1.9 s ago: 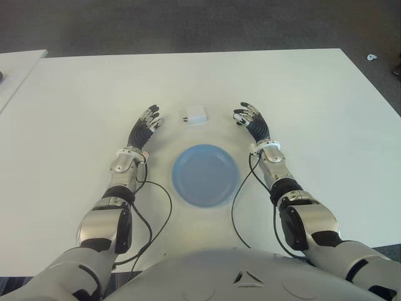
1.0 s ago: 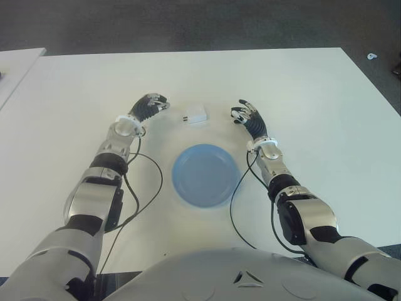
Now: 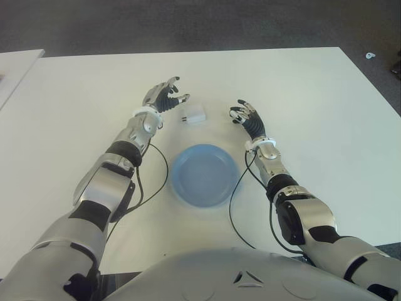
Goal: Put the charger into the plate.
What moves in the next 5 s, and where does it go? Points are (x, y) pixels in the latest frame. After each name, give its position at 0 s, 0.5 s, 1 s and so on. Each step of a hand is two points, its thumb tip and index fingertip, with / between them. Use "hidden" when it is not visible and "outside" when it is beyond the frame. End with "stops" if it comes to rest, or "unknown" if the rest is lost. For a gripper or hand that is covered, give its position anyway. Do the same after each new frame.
white charger: (195, 114) (196, 115) (196, 115) (197, 115) (197, 115) (195, 115) (190, 115) (182, 116) (178, 119) (176, 124) (173, 129)
left robot hand: (189, 95)/(179, 78) (195, 107)/(187, 89) (202, 119)/(196, 99) (206, 127)/(202, 106) (206, 127)/(202, 106) (204, 126)/(201, 107) (197, 126)/(193, 106) (187, 127)/(185, 107) (182, 131)/(181, 109) (179, 138)/(180, 115) (175, 146)/(178, 121)

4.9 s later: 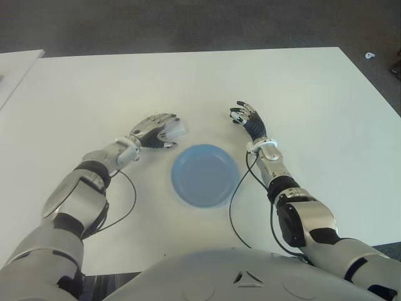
white charger: (174, 128) (167, 136) (161, 142) stops
left robot hand: (177, 144)/(179, 119) (169, 152)/(172, 126) (163, 159)/(166, 132) (164, 157)/(167, 128) (167, 152)/(170, 122) (172, 146)/(173, 114) (173, 146)/(173, 113) (174, 157)/(175, 124) (169, 160)/(168, 128) (165, 162)/(162, 131) (163, 159)/(158, 129)

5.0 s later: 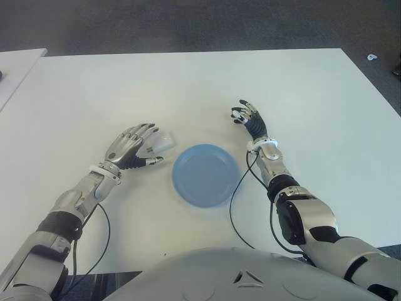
left robot hand: (163, 159)/(158, 129) (163, 154)/(157, 125) (163, 149)/(156, 120) (165, 145)/(157, 117) (168, 146)/(161, 117) (171, 147)/(165, 119) (173, 147)/(167, 119) (174, 148)/(167, 121) (174, 148)/(166, 123) (175, 145)/(165, 123) (174, 143)/(165, 121)

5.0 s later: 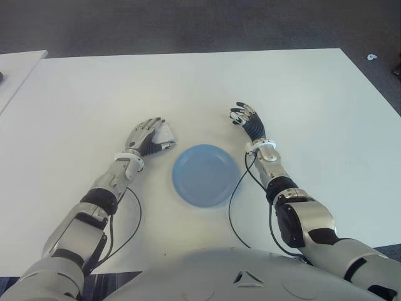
white charger: (162, 135) (161, 133) (160, 133) (159, 134) (160, 136) (163, 131) (171, 123) (185, 133) (198, 149) (207, 169) (206, 176)
left robot hand: (174, 142)/(165, 120) (173, 142)/(163, 120) (171, 141)/(158, 122) (171, 143)/(156, 124) (171, 145)/(157, 126) (176, 141)/(162, 120) (186, 134)/(170, 110) (199, 146)/(186, 120) (210, 164)/(202, 136) (217, 186)/(213, 155) (215, 190)/(216, 154)

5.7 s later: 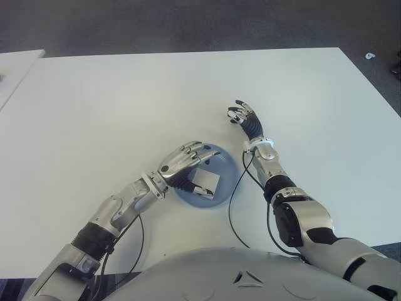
left robot hand: (212, 194)/(221, 152) (212, 194)/(221, 152) (214, 190)/(222, 146) (200, 150)/(197, 108) (172, 115)/(163, 83) (152, 107)/(144, 89) (153, 111)/(147, 99) (157, 115)/(150, 104) (158, 118)/(152, 105) (160, 120)/(154, 106) (162, 121)/(155, 107)
right robot hand: (229, 112)/(236, 101) (229, 112)/(236, 101) (229, 112)/(236, 101) (228, 112)/(235, 101) (227, 112)/(234, 101) (227, 112)/(233, 102) (228, 112)/(234, 102) (231, 113)/(238, 102) (239, 114)/(248, 102) (243, 115)/(254, 103) (245, 117)/(256, 104)

